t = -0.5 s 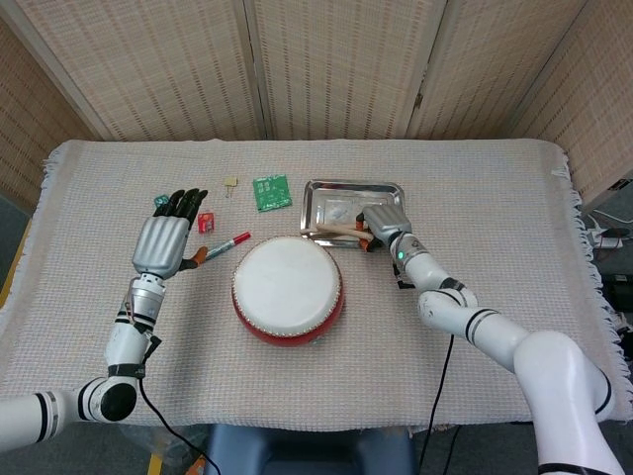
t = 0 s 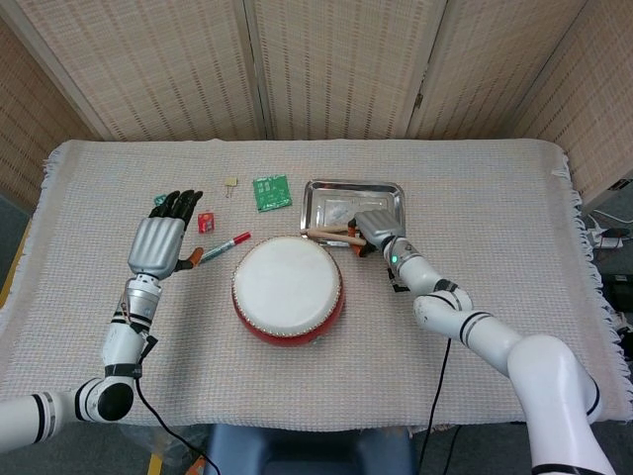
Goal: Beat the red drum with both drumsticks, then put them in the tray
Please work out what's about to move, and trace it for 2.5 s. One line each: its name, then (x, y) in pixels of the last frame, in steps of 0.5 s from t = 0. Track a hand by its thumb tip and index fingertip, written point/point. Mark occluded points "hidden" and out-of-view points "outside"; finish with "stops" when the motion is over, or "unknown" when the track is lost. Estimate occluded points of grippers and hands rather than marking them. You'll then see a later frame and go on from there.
left robot hand: (201, 248)/(202, 192) (199, 249)/(200, 193) (198, 251)/(200, 196) (195, 252)/(195, 196) (177, 255)/(175, 198) (142, 270)/(133, 213)
right robot hand: (354, 244)/(351, 231) (359, 243)/(356, 230) (360, 240)/(353, 218) (362, 236)/(352, 202) (392, 238)/(381, 194) (482, 264)/(479, 203)

